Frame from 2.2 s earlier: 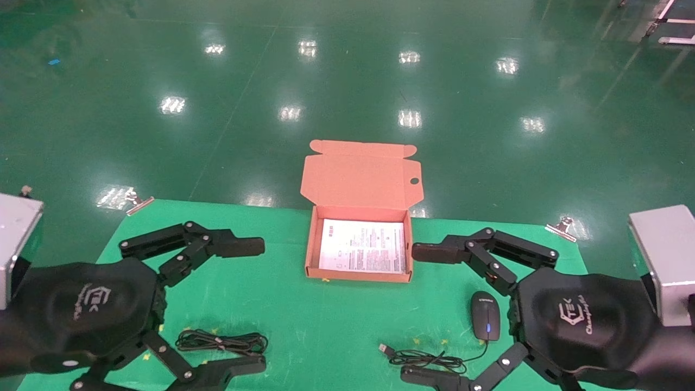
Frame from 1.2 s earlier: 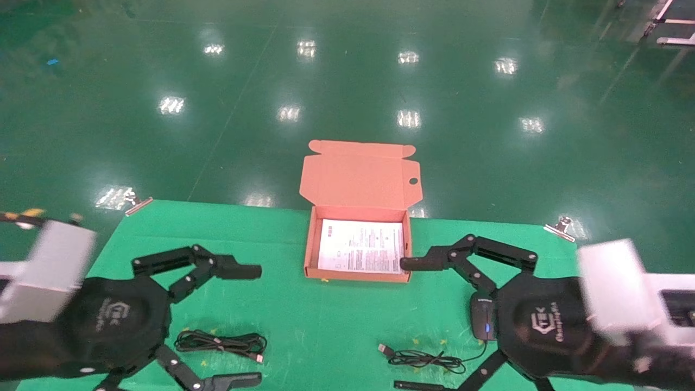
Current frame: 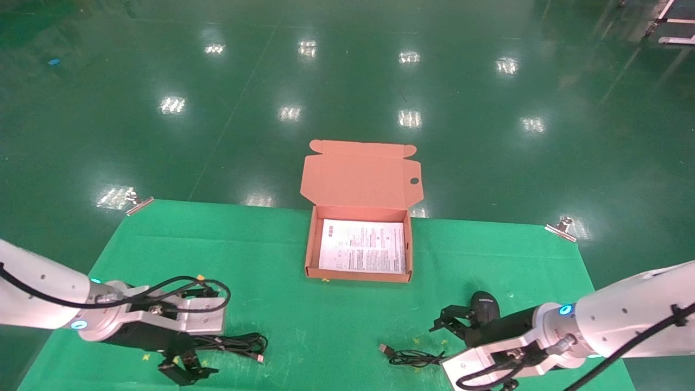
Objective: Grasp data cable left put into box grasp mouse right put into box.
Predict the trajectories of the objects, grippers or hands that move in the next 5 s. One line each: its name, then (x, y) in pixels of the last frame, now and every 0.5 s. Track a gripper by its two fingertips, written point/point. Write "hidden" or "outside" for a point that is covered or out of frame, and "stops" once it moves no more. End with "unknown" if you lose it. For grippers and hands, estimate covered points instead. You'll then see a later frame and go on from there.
black coiled data cable: (221, 343) (221, 343) (221, 343) (221, 343) (222, 343) (223, 343) (227, 322) (240, 268) (252, 214) (255, 169) (252, 148)
black wired mouse: (484, 316) (484, 316) (484, 316) (484, 316) (484, 316) (484, 316) (476, 299) (456, 255) (436, 212) (404, 174) (381, 170)
robot's left gripper: (213, 373)/(221, 324) (221, 374)/(223, 329) (219, 371)/(220, 329) (220, 368)/(221, 331) (223, 360)/(224, 340) (224, 352)/(224, 347) (223, 335)/(223, 332) (229, 280)/(229, 277) (250, 213)/(250, 209) (255, 161)/(254, 158) (253, 151)/(253, 147)
robot's right gripper: (459, 386)/(435, 339) (450, 385)/(431, 339) (455, 383)/(438, 339) (454, 381)/(438, 341) (448, 372)/(438, 349) (443, 364)/(441, 357) (449, 343)/(448, 341) (472, 255)/(471, 252) (460, 147)/(460, 145) (406, 82)/(407, 79) (387, 77)/(387, 74)

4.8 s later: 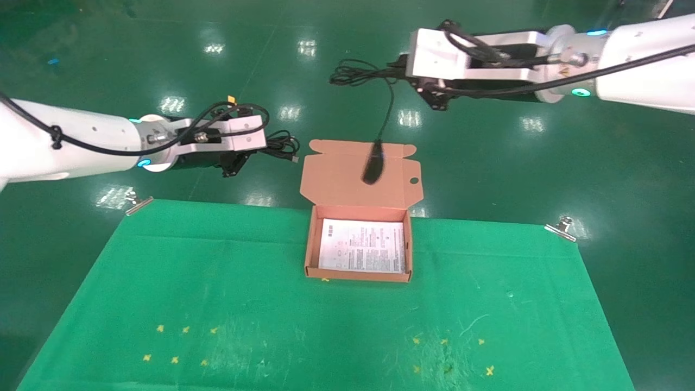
black coiled data cable: (254, 143) (248, 154) (200, 182) (169, 197) (178, 205) (251, 206) (323, 202) (338, 215) (350, 226) (351, 232) (352, 239)
black wired mouse: (374, 164) (393, 178) (357, 218) (345, 243) (358, 254) stops
robot's left gripper: (254, 151)/(253, 148) (248, 158)/(248, 155) (207, 182)/(207, 179) (165, 203)/(164, 200) (176, 214)/(175, 211) (228, 216)/(228, 213) (301, 208)/(301, 205) (347, 217)/(347, 214) (350, 217)/(348, 211) (349, 166)/(345, 149) (346, 190)/(334, 156)
robot's right gripper: (391, 75)/(391, 72) (382, 92)/(382, 90) (364, 140)/(364, 138) (350, 184)/(350, 181) (363, 206)/(363, 204) (383, 203)/(383, 198) (454, 192)/(458, 174) (492, 194)/(501, 159) (492, 190)/(502, 149) (487, 124)/(501, 77) (460, 136)/(478, 90)

